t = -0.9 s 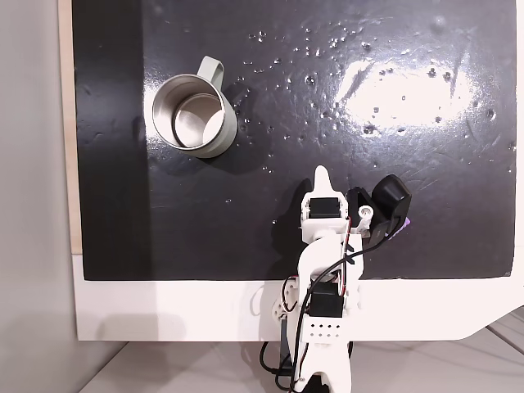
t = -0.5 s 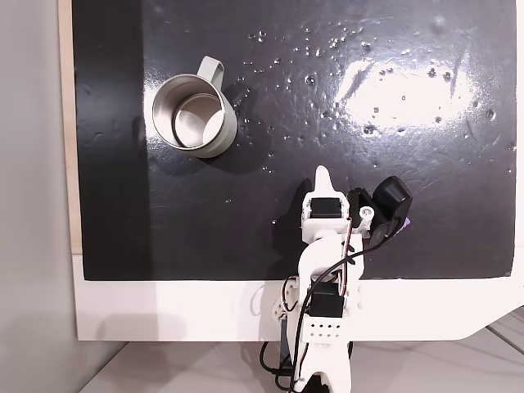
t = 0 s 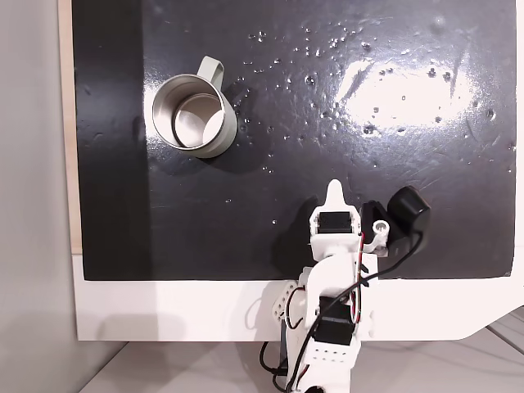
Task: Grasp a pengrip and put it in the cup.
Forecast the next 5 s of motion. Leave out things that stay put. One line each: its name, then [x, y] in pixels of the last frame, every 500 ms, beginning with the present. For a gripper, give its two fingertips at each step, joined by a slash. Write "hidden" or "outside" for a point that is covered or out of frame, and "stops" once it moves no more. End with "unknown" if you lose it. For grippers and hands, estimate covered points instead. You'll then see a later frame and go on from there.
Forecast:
gripper: [340, 184]/[340, 184] [404, 206]/[404, 206] [426, 219]/[417, 200] [419, 228]/[403, 201] [406, 233]/[390, 209] [402, 234]/[396, 224] [403, 232]/[403, 231] [408, 201]/[407, 200] [350, 160]/[350, 159] [272, 121]/[271, 120] [211, 99]/[211, 98]

